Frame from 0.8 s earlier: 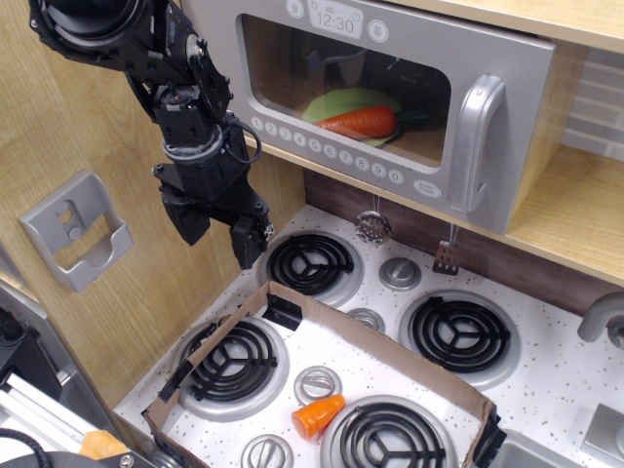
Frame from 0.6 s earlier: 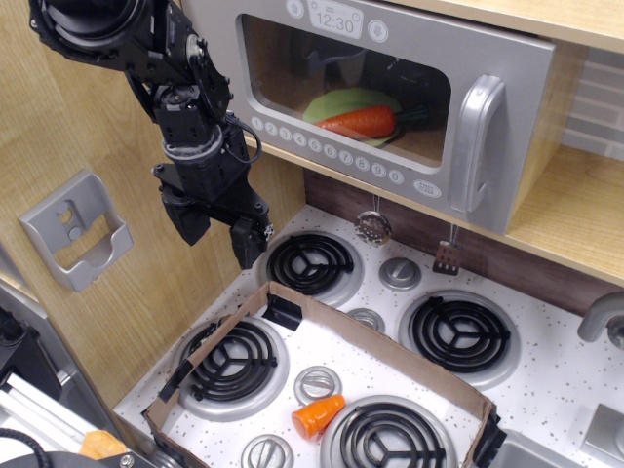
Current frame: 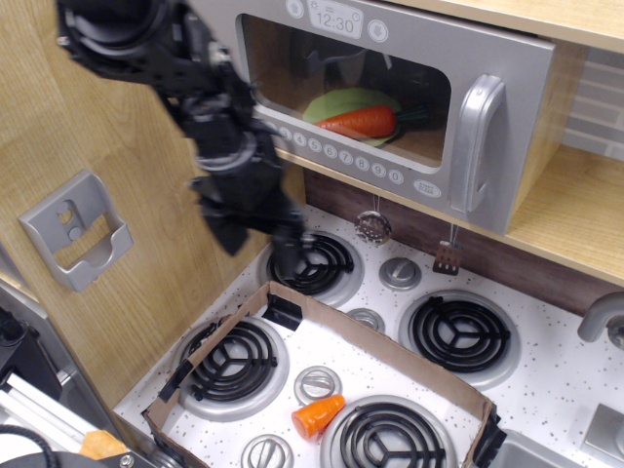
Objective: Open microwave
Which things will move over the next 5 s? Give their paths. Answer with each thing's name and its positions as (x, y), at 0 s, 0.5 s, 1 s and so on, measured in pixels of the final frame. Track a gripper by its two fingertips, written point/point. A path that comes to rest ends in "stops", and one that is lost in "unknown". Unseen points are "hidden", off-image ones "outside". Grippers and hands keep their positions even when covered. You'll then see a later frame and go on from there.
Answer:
grey microwave door: (363, 99) (363, 99) (363, 99) (363, 99) (363, 99) (363, 99) (360, 102) (353, 110) stops
black robot gripper: (232, 254)/(287, 277) (330, 256)/(400, 282) (379, 215)/(454, 245) (386, 164)/(459, 197) (396, 152)/(468, 185) (416, 154)/(477, 183) (428, 175)/(463, 191) (403, 191)/(447, 211) (341, 247)/(425, 270) (387, 324)/(488, 354) (495, 284)/(572, 339)

